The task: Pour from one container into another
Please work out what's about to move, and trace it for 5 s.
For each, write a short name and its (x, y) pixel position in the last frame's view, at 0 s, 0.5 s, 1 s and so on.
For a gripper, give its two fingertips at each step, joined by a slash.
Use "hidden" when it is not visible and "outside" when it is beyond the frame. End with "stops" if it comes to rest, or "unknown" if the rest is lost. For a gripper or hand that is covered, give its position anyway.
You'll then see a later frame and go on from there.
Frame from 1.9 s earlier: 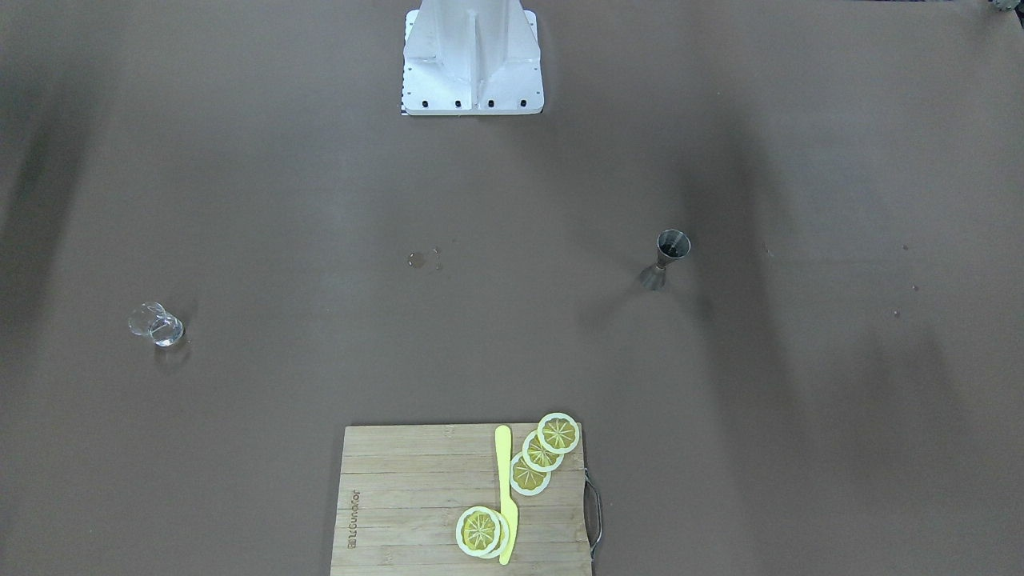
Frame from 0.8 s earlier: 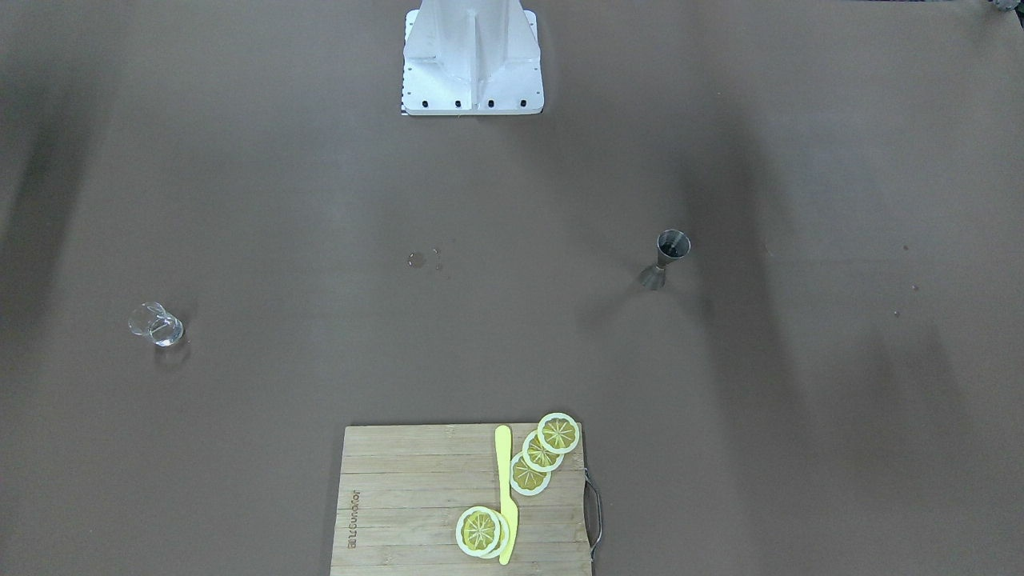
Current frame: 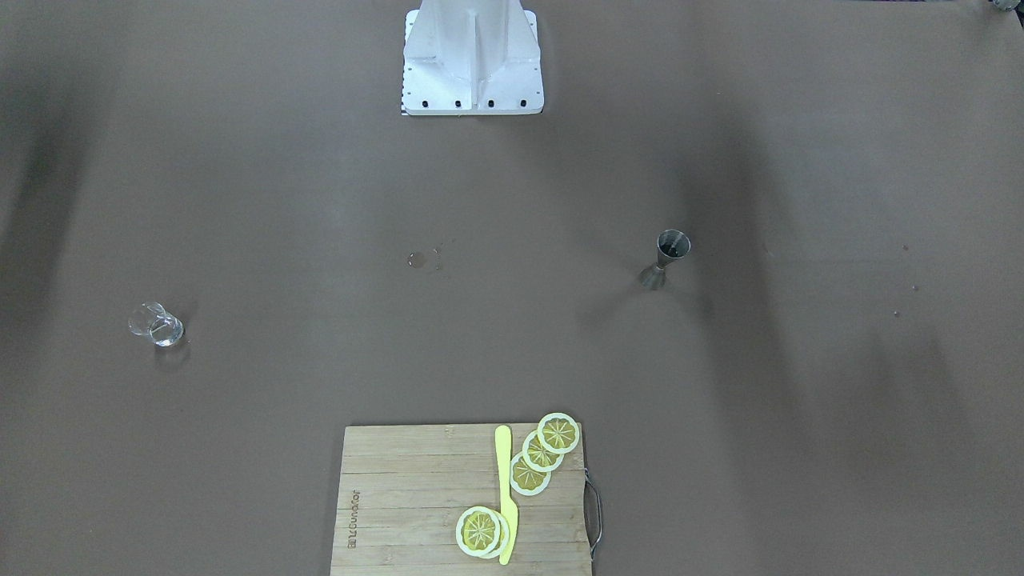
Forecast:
robot's left gripper: outside outside outside outside outside outside outside outside/(993, 203) (968, 184)/(916, 193) (892, 183)/(837, 183) (810, 178)/(759, 179)
robot's right gripper: outside outside outside outside outside outside outside (3, 199)/outside (3, 213)/outside outside (12, 267)/outside

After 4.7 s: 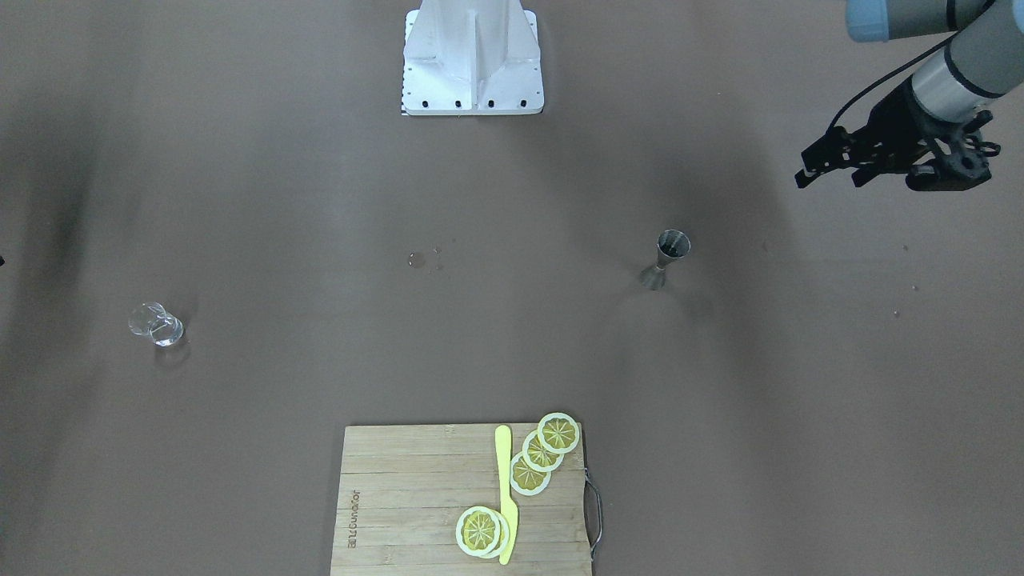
robot's left gripper: (858, 182)/(806, 183) (791, 174)/(739, 174) (730, 161)/(678, 161) (701, 160)/(648, 155) (688, 162)/(634, 155) (667, 167)/(611, 159) (646, 150)/(591, 141) (661, 151)/(606, 143) (669, 170)/(614, 164) (670, 190)/(615, 184) (679, 202)/(624, 199)
robot's right gripper: (1, 261)/outside (22, 269)/outside (48, 272)/outside (82, 276)/(33, 328) (97, 277)/(51, 328) (108, 276)/(65, 329) (121, 252)/(85, 309) (117, 243)/(88, 300) (111, 266)/(76, 320) (120, 282)/(79, 333) (137, 290)/(93, 340)

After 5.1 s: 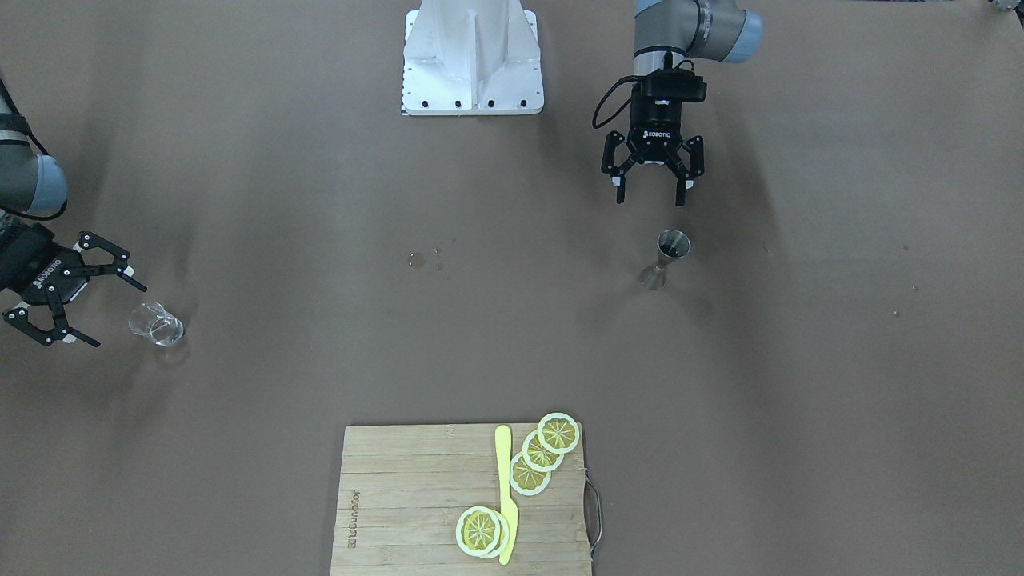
robot's left gripper: (678, 205)/(623, 203) (683, 223)/(628, 223) (692, 238)/(637, 242) (687, 247)/(633, 252) (692, 255)/(638, 261) (689, 259)/(635, 265) (685, 262)/(635, 267) (684, 267)/(643, 272) (682, 274)/(653, 277) stops
robot's right gripper: (141, 291)/(97, 341) (159, 297)/(116, 346) (167, 307)/(124, 355) (170, 310)/(128, 358) (171, 308)/(128, 356) (169, 304)/(127, 352) (171, 303)/(130, 350) (176, 302)/(137, 349) (181, 304)/(144, 348) (182, 308)/(149, 348) (182, 312)/(154, 346)

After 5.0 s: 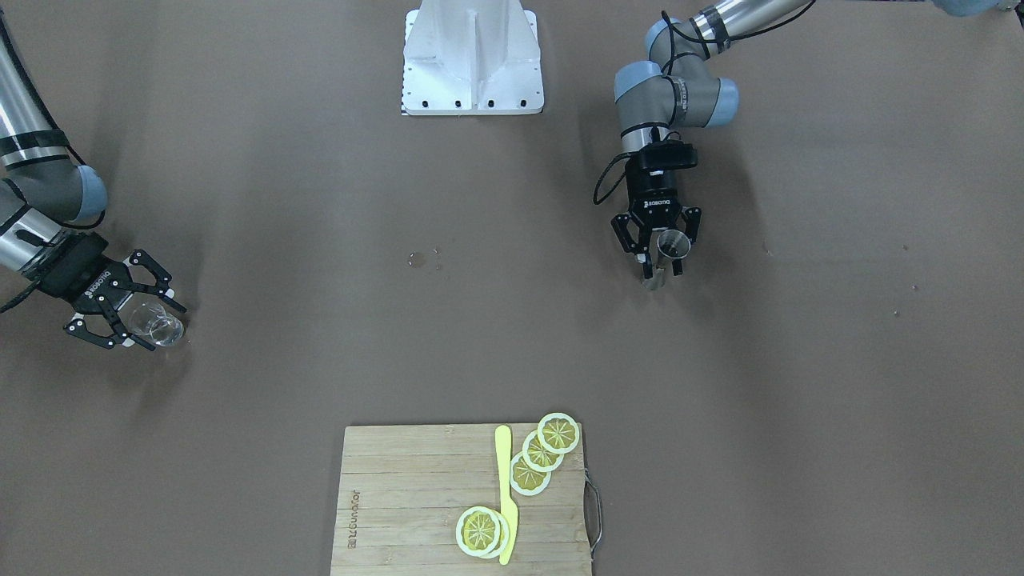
small clear glass cup: (157, 325) (158, 321) (159, 318) (160, 315) (161, 312) (175, 298) (198, 276) (221, 254) (237, 232) (247, 210) (261, 197)
steel jigger: (664, 259) (662, 254) (658, 249) (625, 244) (593, 239) (554, 231) (513, 222) (471, 212) (450, 204) (445, 198) (442, 192)
robot's left gripper: (677, 276)/(650, 279) (669, 277)/(656, 279) (663, 267)/(650, 267) (636, 260)/(623, 258) (604, 260)/(590, 255) (549, 272)/(536, 263) (498, 274)/(487, 263) (456, 243)/(448, 231) (448, 225)/(442, 213) (442, 220)/(436, 208) (437, 215)/(431, 202)
robot's right gripper: (182, 312)/(153, 346) (182, 315)/(160, 342) (183, 310)/(162, 337) (171, 300)/(149, 330) (182, 303)/(161, 334) (185, 296)/(164, 329) (204, 267)/(183, 302) (248, 248)/(228, 281) (265, 227)/(246, 260) (275, 199)/(257, 232) (280, 193)/(262, 224)

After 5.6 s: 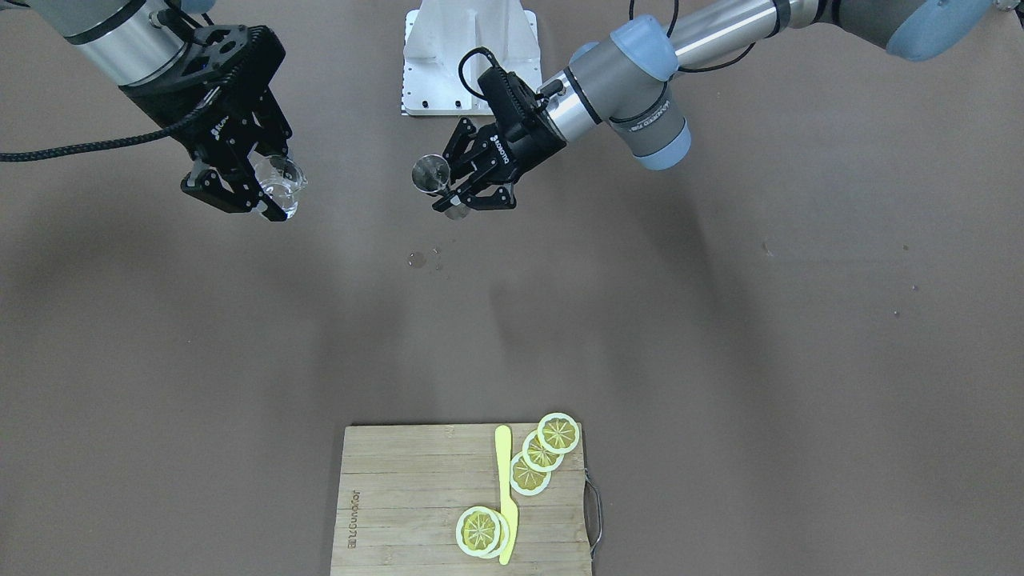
small clear glass cup: (280, 187) (302, 179) (323, 171) (348, 163) (358, 164) (367, 165) (375, 166) (378, 162) stops
robot's right gripper: (299, 186)/(283, 218) (317, 177)/(308, 209) (334, 168)/(332, 198) (353, 163)/(353, 192) (374, 160)/(376, 188) (379, 161)/(380, 189) (378, 165)/(379, 193) (383, 162)/(384, 190) (386, 159)/(388, 187) (385, 157)/(391, 184) (377, 156)/(386, 181)

